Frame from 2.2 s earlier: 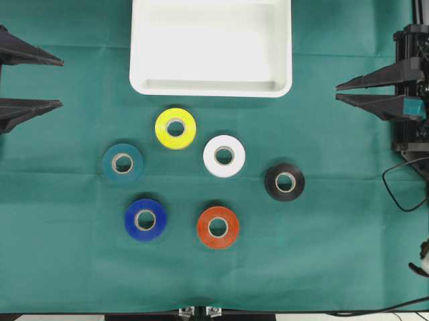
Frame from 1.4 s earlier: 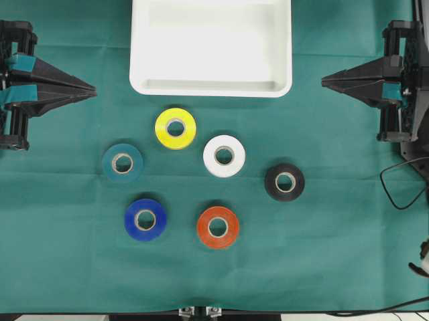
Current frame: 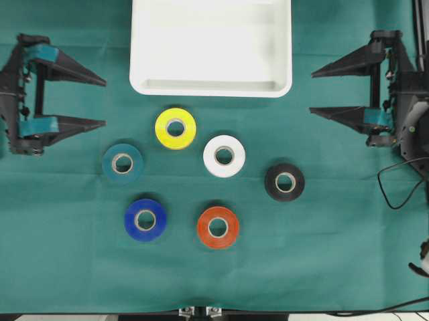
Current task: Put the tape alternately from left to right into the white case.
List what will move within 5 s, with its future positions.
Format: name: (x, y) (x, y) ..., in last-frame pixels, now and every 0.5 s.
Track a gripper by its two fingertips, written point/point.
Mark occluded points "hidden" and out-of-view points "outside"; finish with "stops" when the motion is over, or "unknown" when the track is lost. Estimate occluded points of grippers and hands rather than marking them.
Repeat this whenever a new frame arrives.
robot's left gripper: (105, 76)/(101, 130) (129, 88)/(128, 138) (146, 95)/(145, 143) stops
robot's right gripper: (314, 115)/(315, 72) (279, 128)/(280, 87) (252, 135)/(253, 96) (250, 136)/(250, 98) (252, 162)/(249, 124) (244, 179)/(239, 142) (234, 182)/(230, 148) (229, 184)/(226, 151) (226, 184)/(223, 152) (225, 176)/(224, 163) (226, 172)/(225, 159)

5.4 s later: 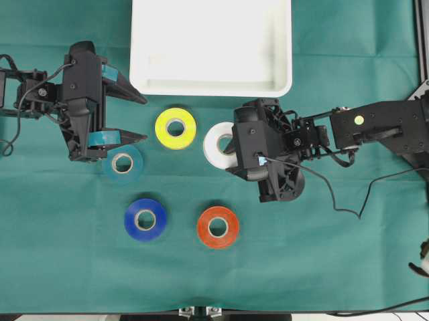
white tape roll: (225, 145) (223, 100) (220, 54) (213, 49) (212, 49) (212, 55) stops
robot's left gripper: (146, 96)/(145, 143) (146, 97)/(145, 144) (146, 98)/(145, 145) (146, 98)/(145, 145) (146, 98)/(144, 145) (146, 98)/(145, 145) (145, 98)/(144, 145) (145, 99)/(144, 146) (145, 99)/(144, 145) (144, 99)/(144, 146) (122, 118)/(125, 160)
robot's right gripper: (226, 168)/(225, 154) (222, 121)/(222, 107) (215, 75)/(218, 62) (206, 70)/(209, 58) (206, 69)/(209, 56) (204, 76)/(211, 47) (204, 76)/(211, 47) (208, 89)/(213, 59) (217, 129)/(217, 98) (219, 136)/(219, 105) (220, 136)/(219, 105)

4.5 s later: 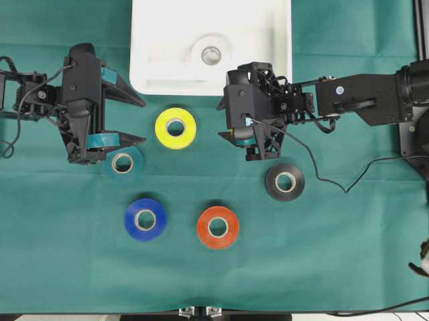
teal tape roll: (123, 163) (123, 163) (123, 163) (123, 163) (123, 163) (122, 164) (120, 164) (122, 149) (132, 115) (149, 68) (163, 34)
robot's left gripper: (144, 99)/(144, 146) (122, 118)/(125, 159) (117, 122)/(121, 163) (124, 129)/(129, 168) (128, 138)/(131, 164) (126, 152)/(126, 155) (127, 151)/(128, 154) (123, 146)/(123, 149) (134, 103)/(135, 107) (154, 49)/(154, 53) (169, 15)/(170, 18)

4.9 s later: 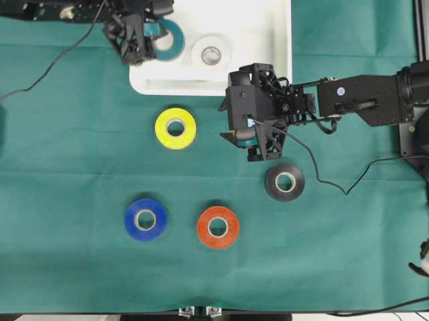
teal tape roll: (163, 39) (165, 12) (165, 12) (168, 17) stops
robot's left gripper: (168, 22)/(168, 25) outside outside outside/(175, 15) outside/(173, 28) (166, 28)/(171, 75) (167, 73)/(165, 120) (162, 91)/(158, 138) stops
robot's right gripper: (221, 137)/(221, 106) (220, 137)/(220, 106) (221, 137)/(221, 106) (221, 137)/(221, 106) (223, 137)/(222, 106) (223, 138)/(222, 107) (223, 137)/(222, 106) (223, 138)/(222, 107) (223, 138)/(222, 107) (239, 146)/(238, 115) (269, 176)/(263, 146)

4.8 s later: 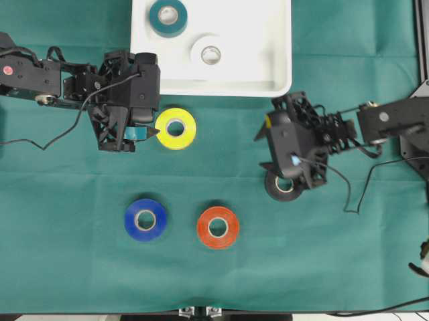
black tape roll: (285, 182) (285, 182) (285, 182) (285, 182) (282, 181) (278, 178) (271, 161) (265, 122) (261, 85) (255, 59) (254, 59)
robot's right gripper: (260, 167)/(255, 136) (276, 184)/(269, 154) (285, 182)/(281, 152) (284, 184)/(280, 154) (281, 175)/(279, 164) (273, 175)/(272, 163) (267, 154)/(266, 143) (262, 114)/(263, 103) (261, 76)/(263, 64) (256, 48)/(259, 37) (253, 50)/(256, 39)

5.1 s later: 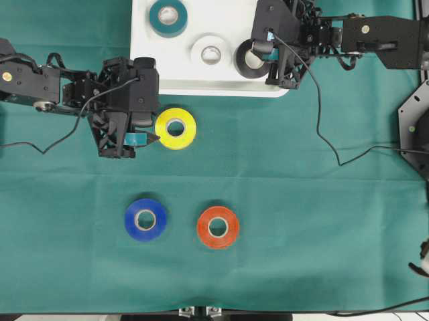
robot's left gripper: (161, 98)/(159, 145) (162, 98)/(159, 145) (162, 98)/(159, 145) (161, 98)/(159, 145) (161, 98)/(159, 145) (161, 98)/(159, 145) (161, 99)/(159, 145) (163, 106)/(159, 152) (172, 116)/(167, 161) (176, 122)/(171, 166) (180, 118)/(175, 162)
robot's right gripper: (254, 50)/(257, 39) (252, 60)/(261, 29) (252, 60)/(261, 29) (256, 64)/(264, 32) (264, 93)/(269, 60) (265, 122)/(266, 89) (265, 142)/(263, 109) stops

